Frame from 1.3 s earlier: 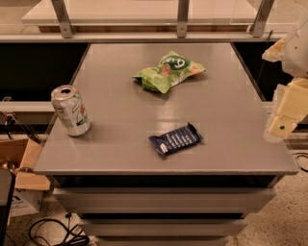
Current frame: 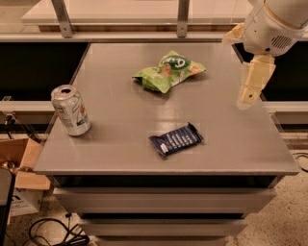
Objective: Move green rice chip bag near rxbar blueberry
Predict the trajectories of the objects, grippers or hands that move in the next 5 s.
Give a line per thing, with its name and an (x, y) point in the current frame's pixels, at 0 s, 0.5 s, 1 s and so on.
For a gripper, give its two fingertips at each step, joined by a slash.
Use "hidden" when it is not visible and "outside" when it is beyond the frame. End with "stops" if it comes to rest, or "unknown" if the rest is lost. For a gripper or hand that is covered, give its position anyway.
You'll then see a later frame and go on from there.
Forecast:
green rice chip bag: (168, 72) (168, 72) (168, 72) (168, 72) (168, 72) (168, 72) (168, 72) (168, 72) (169, 73) (170, 74) (180, 71)
robot gripper: (223, 41)/(243, 106) (210, 37)/(228, 96) (194, 37)/(215, 91) (179, 37)/(203, 90) (167, 41)/(195, 91) (160, 47)/(189, 92) (159, 55)/(182, 90) (159, 63)/(175, 88) (159, 66)/(172, 85) (161, 67)/(171, 82) (172, 60)/(179, 74)

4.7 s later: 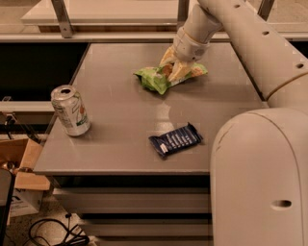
green rice chip bag: (170, 74) (183, 68) (190, 65) (196, 67) (201, 74) (207, 82) (209, 91) (210, 102) (211, 108) (213, 114) (214, 119)
robot gripper: (161, 67)/(170, 81) (174, 57)/(182, 71) (183, 51)/(191, 66) (190, 52)/(198, 67) (195, 58)/(204, 74) (201, 64)/(210, 81) (203, 73)/(213, 91) (204, 83)/(213, 101) (205, 89)/(213, 107) (203, 91)/(214, 111) (200, 81)/(225, 121)

